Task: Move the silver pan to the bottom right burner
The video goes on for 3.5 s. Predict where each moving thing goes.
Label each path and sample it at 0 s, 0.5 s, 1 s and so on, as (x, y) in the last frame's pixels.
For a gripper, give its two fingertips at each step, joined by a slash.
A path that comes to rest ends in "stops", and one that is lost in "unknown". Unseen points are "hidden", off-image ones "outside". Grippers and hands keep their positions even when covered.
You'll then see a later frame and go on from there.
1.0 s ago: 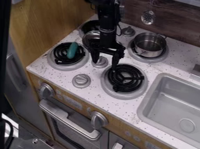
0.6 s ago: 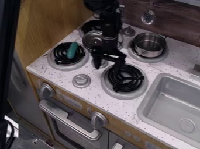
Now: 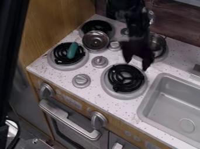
silver pan: (150, 45) (150, 45) (150, 45) (149, 45) (148, 46) (139, 51) (125, 63) (122, 75)
black robot gripper: (127, 63)/(145, 70) (142, 48)/(158, 55) (151, 44)/(166, 55) (151, 51)/(165, 61) (152, 55)/(159, 63) (149, 62)/(152, 66) (137, 73)/(140, 77) (133, 85)/(137, 88)

